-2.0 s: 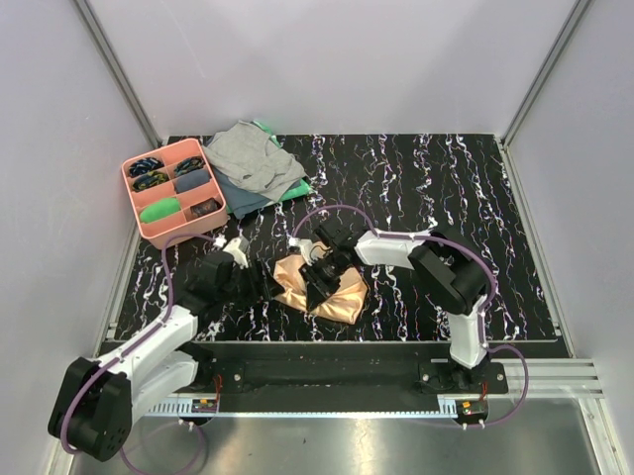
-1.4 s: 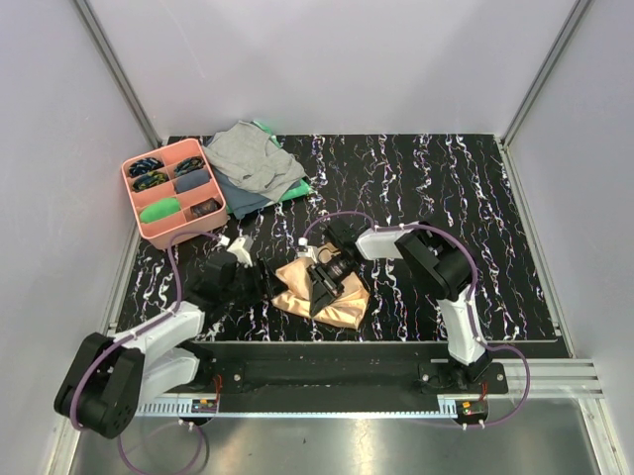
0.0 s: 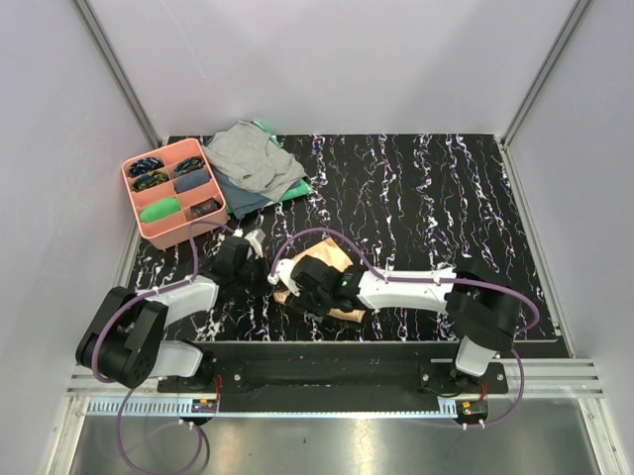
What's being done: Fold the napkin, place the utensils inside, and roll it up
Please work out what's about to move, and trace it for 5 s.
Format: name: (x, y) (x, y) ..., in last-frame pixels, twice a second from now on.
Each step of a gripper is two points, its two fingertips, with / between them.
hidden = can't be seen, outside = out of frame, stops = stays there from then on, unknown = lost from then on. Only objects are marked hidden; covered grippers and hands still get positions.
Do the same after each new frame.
peach satin napkin: (322, 283) (321, 282) (322, 289) (324, 300) (323, 298) (322, 299) (320, 299) (317, 290) (316, 301) (315, 311) (316, 309)
robot's left gripper: (286, 287)/(286, 287) (285, 287)/(285, 287) (268, 284)/(283, 280) (266, 288)/(281, 285) (269, 293)/(286, 290) (280, 289)/(285, 288) (280, 292)/(281, 292) (281, 293)/(281, 293) (279, 294)/(283, 293) (259, 289)/(281, 284) (263, 290)/(281, 286)
robot's right gripper: (308, 312)/(315, 296) (308, 309)/(313, 299) (306, 308)/(308, 303) (308, 314)/(310, 312) (307, 312)/(308, 311) (307, 313)/(308, 313) (307, 301)/(315, 293) (303, 322)/(312, 298) (307, 313)/(310, 304) (303, 324)/(305, 318) (304, 320)/(306, 317)

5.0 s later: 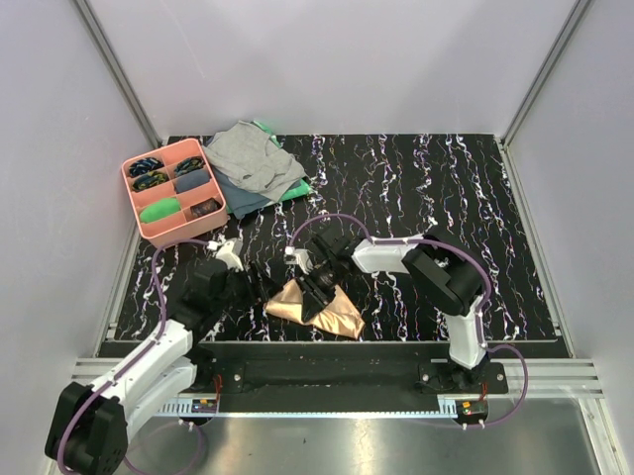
robot's left gripper: (263, 289)/(281, 286) (274, 294)/(279, 293) (279, 293)/(279, 293) (284, 288)/(284, 288) (285, 287)/(285, 287) (276, 287)/(284, 285) (262, 281)/(279, 278) (270, 285)/(285, 284) (284, 291)/(284, 291) (286, 286)/(286, 286) (286, 286)/(286, 286)
robot's right gripper: (304, 320)/(306, 317) (306, 319)/(308, 317) (306, 311)/(314, 303) (306, 311)/(315, 290) (310, 313)/(316, 295) (309, 307)/(312, 299) (309, 311)/(312, 307) (309, 312)/(311, 310) (307, 309)/(312, 307) (312, 290)/(323, 273) (318, 305)/(329, 283)

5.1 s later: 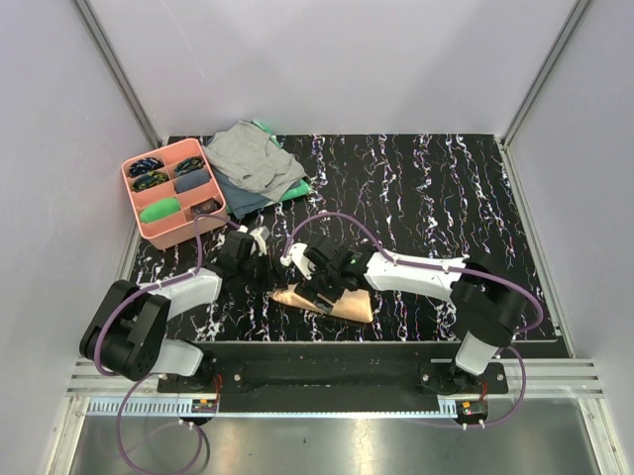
peach satin napkin: (326, 302) (325, 303) (317, 307) (307, 310) (310, 309) (314, 308) (315, 305) (317, 306) (317, 307) (322, 299) (349, 268)
robot's left gripper: (286, 286)/(286, 286) (285, 287)/(286, 287) (276, 279)/(287, 277) (256, 277)/(282, 273) (257, 286)/(278, 282) (274, 287)/(275, 287) (278, 284)/(278, 284) (279, 283)/(280, 283) (279, 284)/(281, 283) (251, 278)/(279, 270) (230, 258)/(260, 250)
robot's right gripper: (318, 305)/(329, 283) (316, 315)/(327, 294) (318, 306)/(322, 300) (307, 314)/(309, 311) (307, 314)/(309, 313) (307, 309)/(312, 307) (310, 289)/(324, 274) (304, 313)/(316, 285) (304, 314)/(315, 290) (307, 305)/(316, 294) (343, 259)/(357, 256)

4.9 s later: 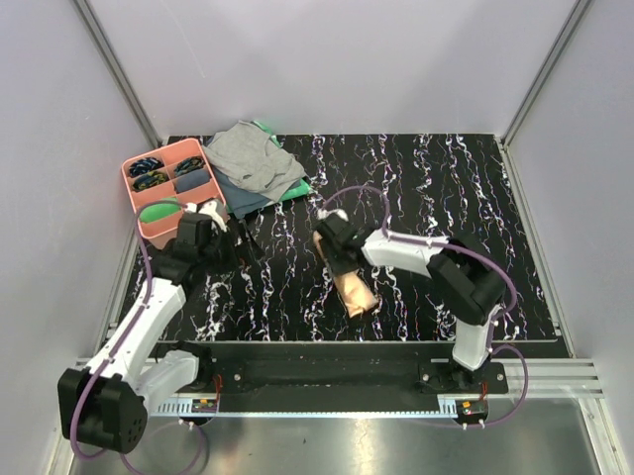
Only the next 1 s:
peach satin napkin: (345, 274) (364, 245) (365, 244)
robot's left gripper: (234, 262)/(263, 253) (223, 258)/(253, 251) (214, 252)/(246, 251)
robot's right gripper: (334, 272)/(347, 267) (349, 243)/(371, 241) (354, 216)/(386, 212)

